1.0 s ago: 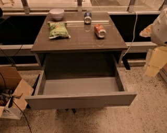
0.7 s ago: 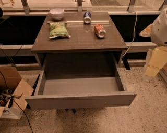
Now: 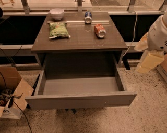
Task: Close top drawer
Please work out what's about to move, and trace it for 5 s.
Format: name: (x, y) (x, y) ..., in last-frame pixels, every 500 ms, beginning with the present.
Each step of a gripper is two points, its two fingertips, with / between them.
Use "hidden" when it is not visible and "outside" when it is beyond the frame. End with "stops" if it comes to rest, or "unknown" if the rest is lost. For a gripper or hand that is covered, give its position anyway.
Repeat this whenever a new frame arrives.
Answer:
gray top drawer: (81, 81) (81, 81) (81, 81) (81, 81) (81, 81) (81, 80) (81, 78) (81, 75) (80, 74) (80, 72) (80, 70)
robot gripper with yellow fingers: (135, 49)/(138, 71) (131, 66)/(133, 75) (128, 80)/(129, 84) (127, 89)/(129, 94) (124, 90)/(126, 95) (118, 100)/(120, 105) (116, 104)/(118, 108) (111, 97)/(114, 101) (108, 92)/(110, 96) (106, 85)/(108, 89) (105, 79)/(107, 83)

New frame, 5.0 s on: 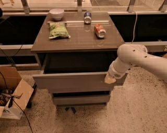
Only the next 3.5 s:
gray top drawer: (80, 70) (80, 68) (80, 65) (79, 65) (79, 64) stops
robot gripper with yellow fingers: (105, 79)/(107, 83) (104, 74)/(106, 78) (104, 71)/(105, 75) (103, 71)/(105, 74) (101, 69)/(103, 72) (101, 70)/(103, 72) (101, 69)/(102, 77) (101, 68)/(102, 81)

